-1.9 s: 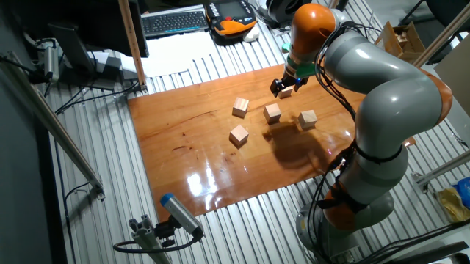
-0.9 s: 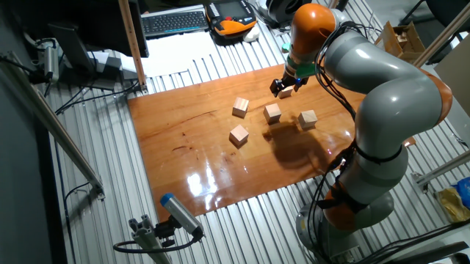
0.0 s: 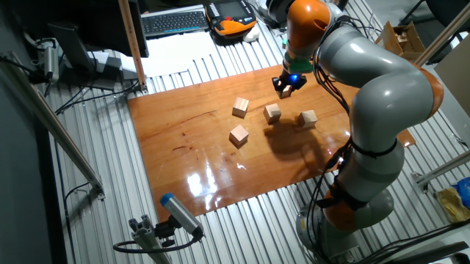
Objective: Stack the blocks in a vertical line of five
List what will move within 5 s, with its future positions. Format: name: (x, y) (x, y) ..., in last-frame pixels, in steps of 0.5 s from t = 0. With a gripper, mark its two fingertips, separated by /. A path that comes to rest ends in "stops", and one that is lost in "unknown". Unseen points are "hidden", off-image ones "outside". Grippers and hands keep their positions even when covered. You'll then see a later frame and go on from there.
gripper: (280, 94)/(287, 94) (283, 94)/(283, 94) (283, 94)/(283, 94) (282, 94)/(282, 94) (283, 94)/(283, 94) (284, 94)/(284, 94) (289, 95)/(289, 95) (294, 98)/(294, 98) (295, 99)/(297, 99) (293, 100)/(299, 99) (293, 102)/(303, 100)

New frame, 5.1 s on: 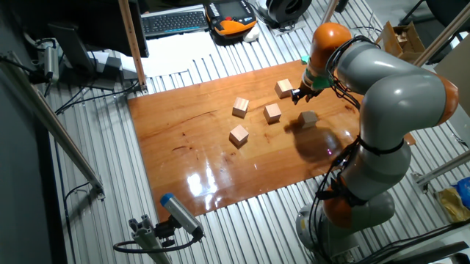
gripper: (294, 102)/(304, 100) (295, 105)/(309, 102) (297, 108)/(311, 105) (299, 111)/(313, 108) (298, 112)/(316, 108) (299, 114)/(317, 111) stops

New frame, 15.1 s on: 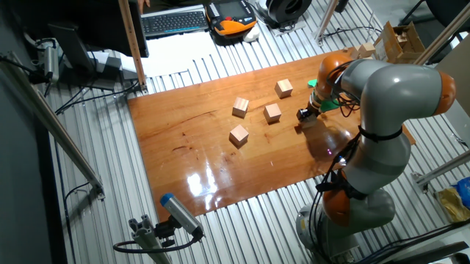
wooden cube block: (308, 119) (308, 119) (308, 119) (308, 119) (307, 118) (305, 115) (302, 112) (297, 109) (292, 106) (288, 106) (284, 106)
gripper: (299, 119)/(312, 116) (299, 119)/(312, 116) (300, 119)/(311, 116) (300, 119)/(311, 116) (300, 118)/(310, 116) (298, 115)/(309, 112) (295, 111)/(306, 108) (290, 108)/(302, 105) (285, 105)/(297, 103) (280, 106)/(292, 104) (277, 106)/(289, 103)

